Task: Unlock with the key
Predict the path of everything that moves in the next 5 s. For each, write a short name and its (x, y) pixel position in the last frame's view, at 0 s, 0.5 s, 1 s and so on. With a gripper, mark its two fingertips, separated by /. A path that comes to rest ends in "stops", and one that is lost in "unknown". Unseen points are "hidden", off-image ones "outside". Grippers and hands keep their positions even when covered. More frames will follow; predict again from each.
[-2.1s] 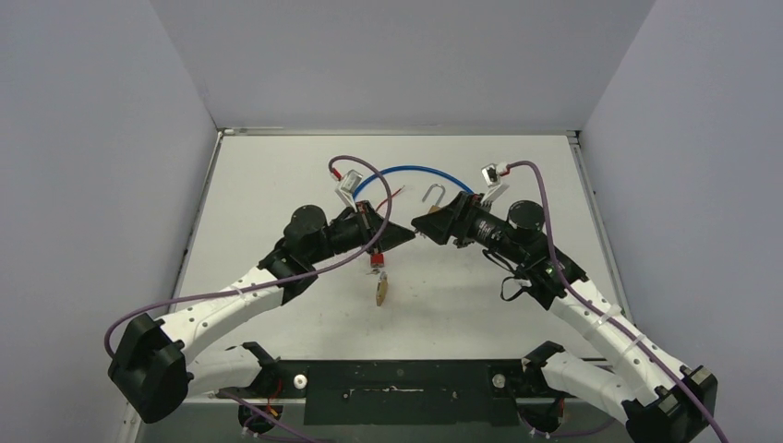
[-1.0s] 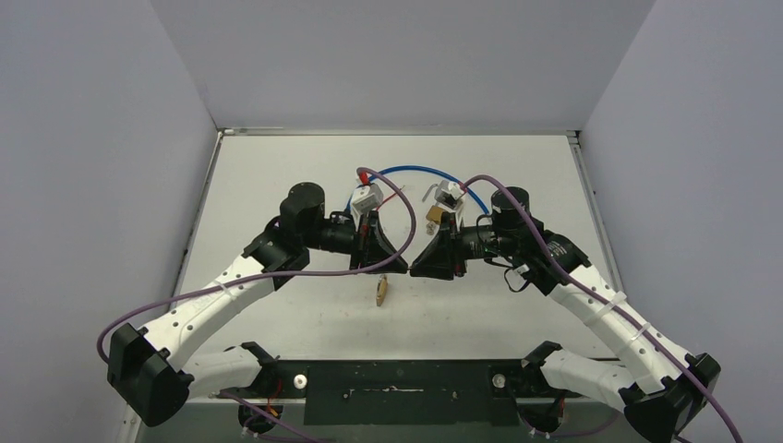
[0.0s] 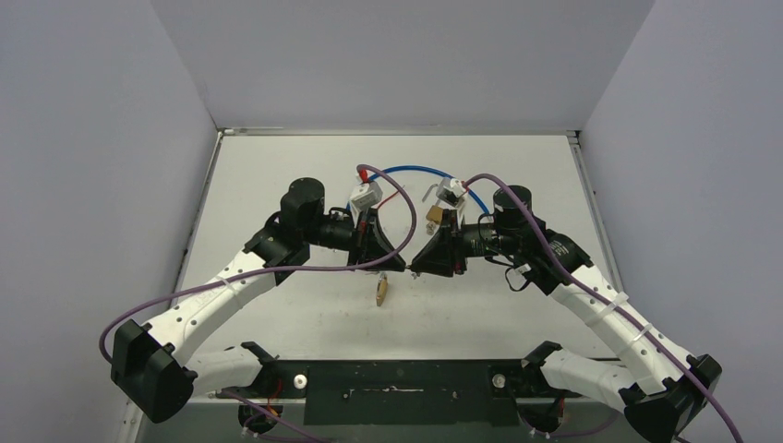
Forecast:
large brass padlock: (382, 289) (382, 289) (382, 289) (382, 288) (382, 287) (382, 285) (383, 283) (384, 281) (383, 244) (395, 205) (400, 204)
keys on a ring: (414, 273) (414, 273) (410, 271) (416, 271) (424, 272) (429, 273) (430, 272) (430, 272) (421, 273) (398, 250) (417, 239)
robot's left gripper: (406, 264)/(405, 266) (404, 262)/(403, 264) (402, 254)/(402, 260) (360, 209)/(380, 222) (356, 264)/(382, 274) (362, 286)/(386, 297) (369, 288)/(387, 297) (380, 286)/(386, 288) (382, 248)/(388, 249) (398, 209)/(399, 208) (405, 212)/(405, 210)
robot's right gripper: (411, 266)/(412, 261) (410, 266)/(411, 262) (408, 263)/(408, 260) (415, 254)/(417, 253) (430, 266)/(432, 266) (432, 267)/(434, 267) (432, 267)/(434, 267) (433, 266)/(435, 265) (425, 266)/(427, 265) (405, 242)/(406, 241) (422, 230)/(423, 228)

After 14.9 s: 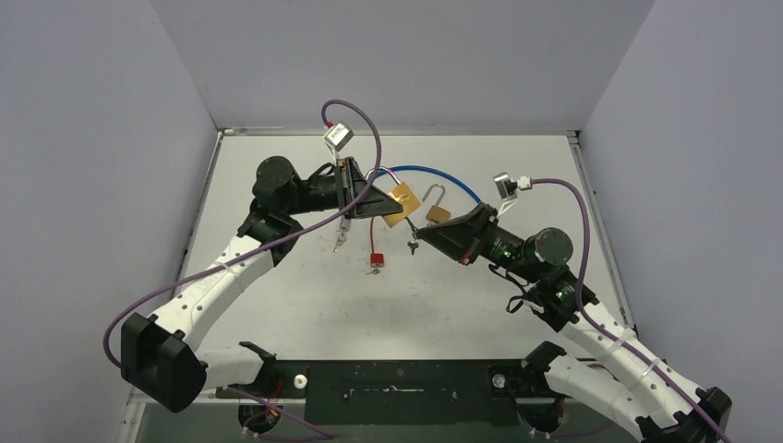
large brass padlock: (396, 198) (395, 198) (395, 198) (394, 198) (393, 197) (393, 196) (395, 196) (395, 191) (398, 193) (397, 203) (393, 218)
keys on a ring: (412, 239) (411, 238) (411, 237) (409, 237) (410, 234) (412, 232) (409, 228) (408, 223) (412, 220) (411, 229) (405, 248)
robot's left gripper: (402, 205)/(402, 205) (402, 205)/(402, 204) (402, 206)/(402, 205) (401, 207)/(401, 206) (401, 205)/(401, 205) (401, 206)/(401, 206) (404, 205)/(404, 205) (402, 195)/(402, 197) (406, 192)/(406, 197) (402, 217)/(402, 222) (398, 239)/(396, 244)
robot's right gripper: (419, 230)/(419, 229) (417, 229)/(418, 228) (417, 228)/(418, 228) (416, 227)/(416, 227) (414, 224)/(415, 224) (415, 223)/(417, 223) (413, 213)/(413, 212) (411, 204)/(410, 205) (417, 199)/(414, 203) (434, 169)/(452, 166) (373, 197)/(385, 184)

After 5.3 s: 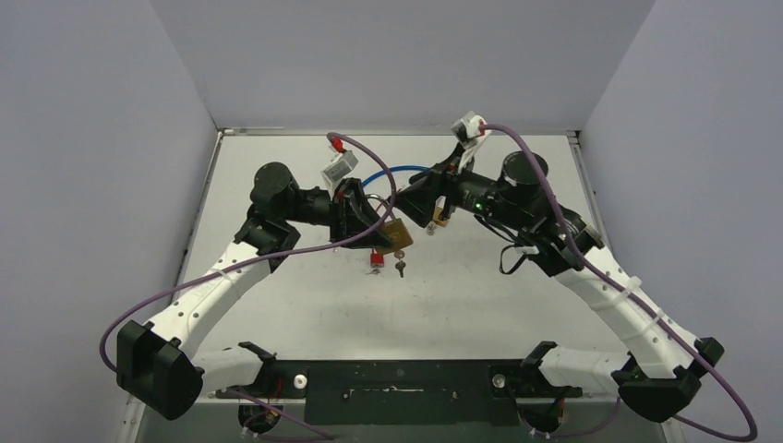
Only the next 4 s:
large brass padlock: (389, 229) (388, 226) (388, 227) (388, 228) (386, 225) (400, 228) (425, 238) (441, 261) (431, 263)
keys on a ring: (400, 262) (399, 255) (399, 259) (398, 257) (397, 255) (407, 262) (425, 273) (435, 286) (427, 286)
robot's left gripper: (395, 236)/(393, 241) (395, 233)/(394, 238) (394, 234)/(393, 238) (394, 235)/(392, 239) (393, 233)/(392, 237) (372, 210)/(380, 217) (355, 213)/(372, 220) (327, 214)/(349, 218) (322, 214)/(347, 218)
robot's right gripper: (388, 197)/(408, 179) (378, 207)/(391, 191) (390, 221)/(404, 194) (379, 215)/(389, 198) (376, 202)/(378, 199) (398, 198)/(403, 196) (419, 214)/(424, 215) (442, 248)/(447, 250) (427, 241)/(446, 244)

